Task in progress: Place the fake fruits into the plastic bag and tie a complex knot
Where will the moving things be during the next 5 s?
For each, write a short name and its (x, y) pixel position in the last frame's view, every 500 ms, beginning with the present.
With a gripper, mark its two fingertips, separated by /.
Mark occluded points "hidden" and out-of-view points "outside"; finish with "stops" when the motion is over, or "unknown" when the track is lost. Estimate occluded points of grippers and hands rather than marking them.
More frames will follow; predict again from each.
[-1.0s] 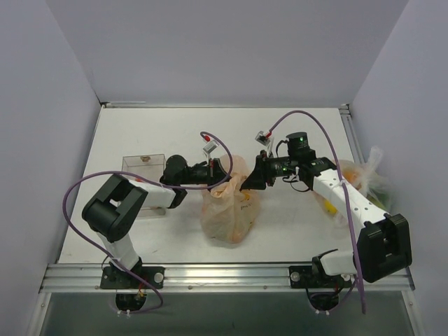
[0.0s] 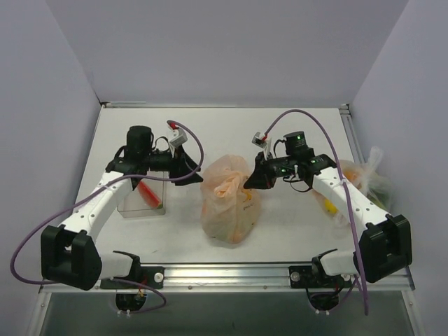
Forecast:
orange plastic bag of fake fruit: (230, 200) (231, 201) (231, 201) (235, 198) (239, 197) (240, 197) (241, 197) (241, 198) (242, 198) (241, 190) (240, 189)
robot's left gripper: (201, 169)/(204, 179) (216, 193)/(216, 207) (222, 196)/(222, 196) (207, 189)/(207, 189) (199, 189)/(199, 189) (196, 182)/(196, 182) (196, 182)/(201, 194) (203, 172)/(207, 192) (213, 182)/(213, 198) (208, 182)/(208, 182) (197, 186)/(197, 186)
robot's right gripper: (244, 186)/(244, 185) (245, 189)/(245, 188) (244, 189)/(245, 187) (257, 187)/(258, 185) (268, 185)/(269, 183) (273, 183)/(273, 180) (271, 197)/(276, 182) (267, 198)/(270, 185) (269, 194)/(270, 191) (273, 184)/(274, 181) (277, 183)/(277, 181)

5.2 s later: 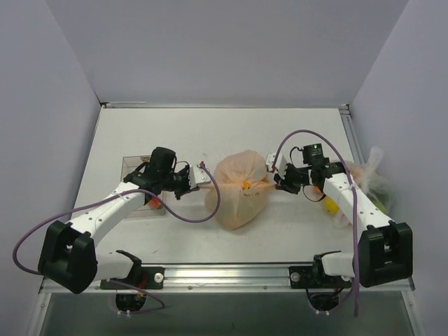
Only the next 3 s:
orange plastic bag of fake fruit: (239, 190) (244, 183) (251, 199) (262, 205) (270, 205) stops
robot's left gripper: (197, 188)/(197, 188) (201, 175)/(201, 175) (208, 189)/(208, 189) (218, 195)/(218, 198) (185, 165)/(196, 183) (145, 155)/(166, 161) unknown
robot's right gripper: (278, 187)/(278, 185) (285, 176)/(286, 173) (297, 190)/(298, 188) (310, 200)/(311, 198) (319, 189)/(337, 168) (274, 180)/(295, 168) unknown

